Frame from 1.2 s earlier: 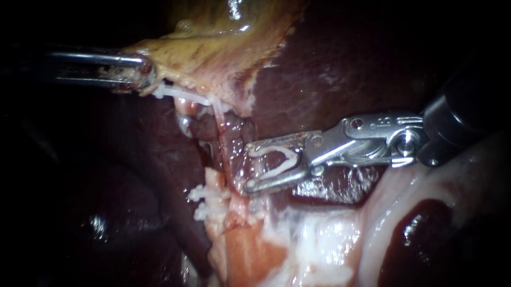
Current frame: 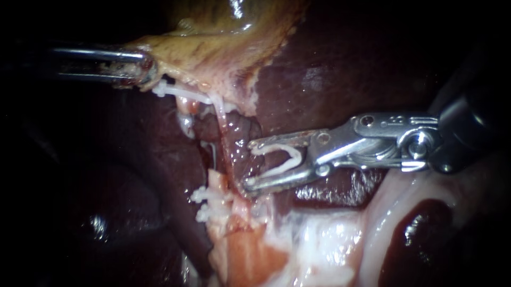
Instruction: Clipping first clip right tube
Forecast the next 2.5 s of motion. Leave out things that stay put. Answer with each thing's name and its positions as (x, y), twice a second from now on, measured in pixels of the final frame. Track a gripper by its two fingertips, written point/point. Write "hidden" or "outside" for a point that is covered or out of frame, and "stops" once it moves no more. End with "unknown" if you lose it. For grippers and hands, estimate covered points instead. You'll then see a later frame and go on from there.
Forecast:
white surgical clip: (278, 161) (261, 178) (243, 194) (226, 210) stops
right gripper: (250, 146)/(245, 186) (232, 162)/(229, 203) (213, 178)/(213, 220) (195, 195)/(196, 237) (194, 202)/(196, 233) (193, 210)/(195, 229)

